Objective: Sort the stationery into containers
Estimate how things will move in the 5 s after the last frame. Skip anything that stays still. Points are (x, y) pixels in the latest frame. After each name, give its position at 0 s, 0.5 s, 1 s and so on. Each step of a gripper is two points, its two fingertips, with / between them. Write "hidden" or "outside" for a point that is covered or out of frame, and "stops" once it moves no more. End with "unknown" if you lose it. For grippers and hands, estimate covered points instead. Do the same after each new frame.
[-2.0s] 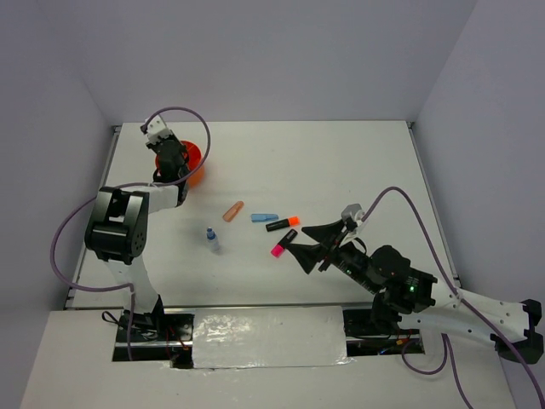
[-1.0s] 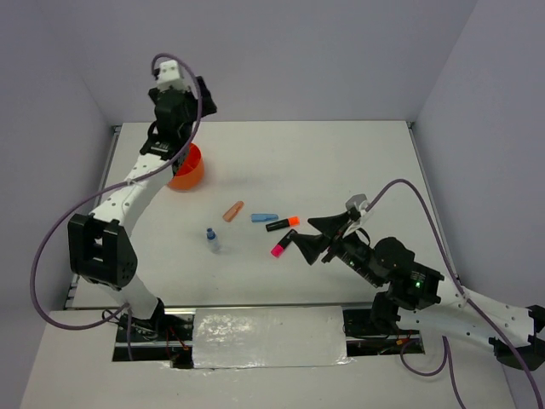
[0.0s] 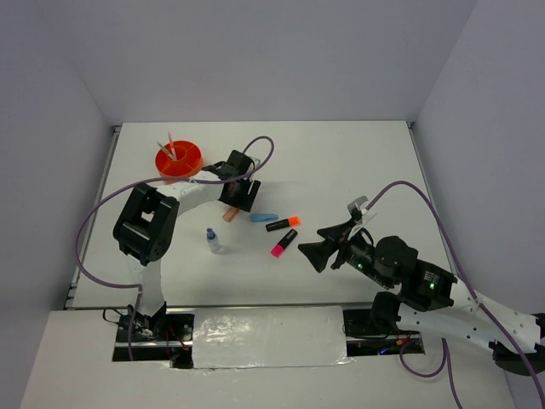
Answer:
translucent orange mini marker: (232, 211) (232, 211) (232, 211) (232, 200) (228, 166) hidden hidden hidden hidden hidden hidden
robot's left gripper: (228, 202)/(247, 209) (230, 207)/(239, 210) (229, 206)/(240, 209) (232, 205)/(238, 206) (215, 135)/(222, 135) (186, 120)/(192, 120) (190, 129)/(196, 129) (191, 137)/(197, 137) (191, 140)/(197, 141) (188, 143)/(198, 144) (185, 135)/(209, 137)

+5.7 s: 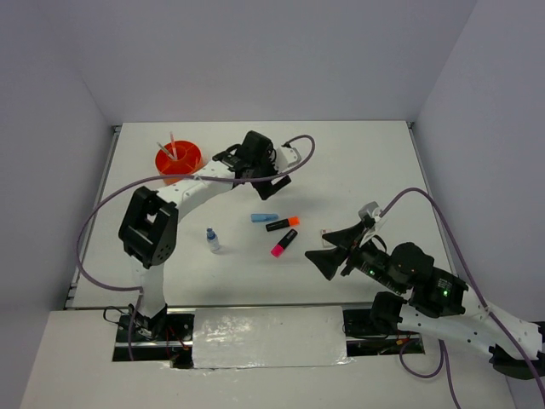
translucent blue mini marker: (264, 217) (264, 217) (264, 217) (264, 216) (264, 214) (257, 205) hidden hidden hidden hidden hidden
robot's left gripper: (262, 172)/(274, 192) (259, 193)/(268, 213) (259, 200)/(267, 218) (261, 205)/(268, 221) (262, 207)/(268, 221) (264, 206)/(266, 210) (224, 152)/(229, 154) (199, 133)/(205, 133) (193, 137)/(199, 137) (192, 137)/(198, 137) (187, 139)/(200, 141)

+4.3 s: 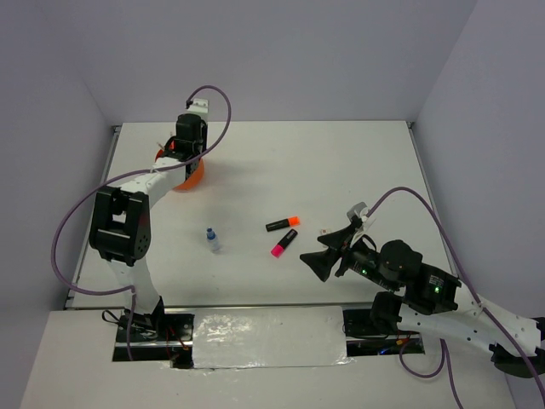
black highlighter with orange cap: (283, 223) (283, 223) (283, 223) (283, 223) (283, 223) (283, 223) (280, 220) (265, 204) (209, 141) hidden hidden
robot's left gripper: (193, 137)/(199, 138) (189, 138)/(199, 139) (185, 139)/(206, 141) (269, 154)/(285, 175) (288, 204)/(297, 224) (288, 212)/(295, 226) (286, 212)/(291, 221) (280, 206)/(284, 211) (199, 114)/(207, 114) (190, 107)/(198, 107) (186, 110)/(194, 109)
robot's right gripper: (300, 254)/(317, 238) (299, 255)/(316, 238) (298, 255)/(315, 238) (308, 246)/(326, 234) (310, 248)/(327, 236) (309, 248)/(327, 236) (310, 248)/(327, 235) (312, 248)/(329, 235) (314, 247)/(331, 234) (307, 247)/(325, 234) (296, 249)/(314, 234)

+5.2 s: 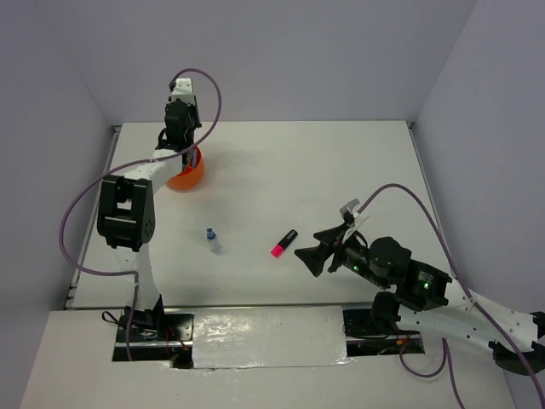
robot's left gripper: (183, 108)/(192, 107) (179, 113)/(187, 113) (177, 125)/(185, 125) (177, 130)/(185, 130) (176, 129)/(185, 128) (176, 129)/(185, 129) (169, 131)/(190, 130) (171, 81)/(201, 77) (165, 147)/(197, 144) (172, 213)/(200, 215) (162, 206)/(192, 208)
robot's right gripper: (295, 250)/(313, 235) (294, 250)/(312, 235) (295, 250)/(312, 235) (296, 250)/(314, 234) (297, 250)/(314, 234) (297, 249)/(315, 233) (297, 248)/(315, 233) (293, 238)/(320, 238) (287, 227)/(314, 236) (278, 228)/(306, 230) (284, 242)/(295, 216)

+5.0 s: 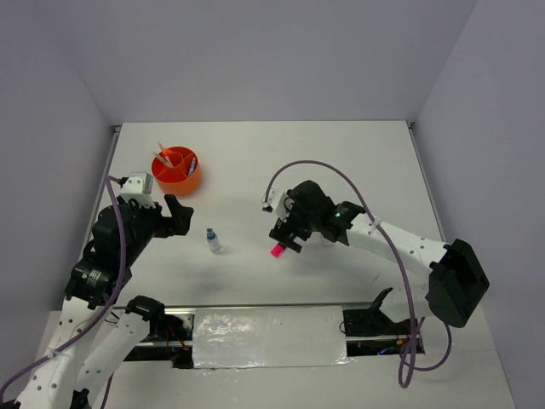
black highlighter with pink cap: (284, 243) (284, 243) (282, 244) (272, 231) (264, 212) (264, 206) (258, 207) (231, 152) hidden hidden (174, 151)
robot's left gripper: (162, 206)/(192, 208) (160, 206)/(190, 207) (159, 206)/(189, 207) (165, 205)/(194, 207) (216, 188)/(233, 188) (243, 191)/(259, 191) (259, 190)/(260, 190) (221, 129)/(225, 128) (178, 120)/(181, 118) (172, 120)/(175, 119) (166, 135)/(179, 130)
robot's right gripper: (284, 242)/(295, 216) (287, 252)/(288, 226) (284, 251)/(284, 239) (277, 241)/(279, 234) (263, 215)/(270, 213) (256, 209)/(264, 207) (252, 210)/(260, 208) (287, 210)/(314, 206) (298, 229)/(323, 222) (293, 235)/(318, 226) (291, 236)/(316, 226)

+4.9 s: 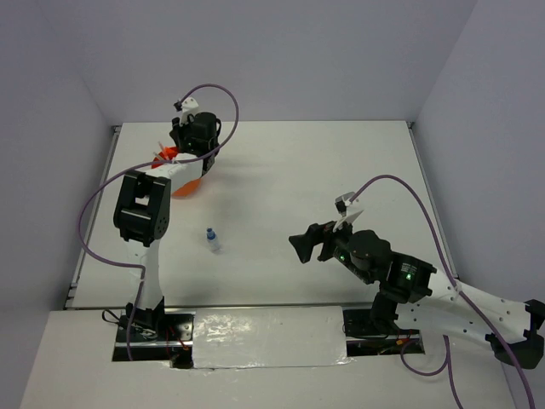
small white eraser: hidden hidden (326, 238) (326, 238) (326, 238) (314, 232) (295, 225) (277, 217) (223, 168) (127, 154) (139, 146)
robot's left gripper: (170, 133)/(174, 131) (161, 129)/(182, 119) (172, 78)/(206, 70) (168, 175)/(199, 173) (176, 198)/(206, 197) (220, 214)/(241, 211) (258, 216)/(275, 214) (272, 216)/(275, 216) (223, 155)/(226, 155) (123, 150)/(126, 148) (139, 139)/(142, 138)
robot's right gripper: (291, 237)/(316, 226) (297, 225)/(324, 220) (315, 226)/(342, 229) (316, 235)/(336, 235) (319, 241)/(330, 241) (288, 231)/(296, 228) (269, 235)/(275, 232) (268, 227)/(275, 223) (282, 230)/(305, 220) (292, 243)/(313, 229) (288, 252)/(307, 235)

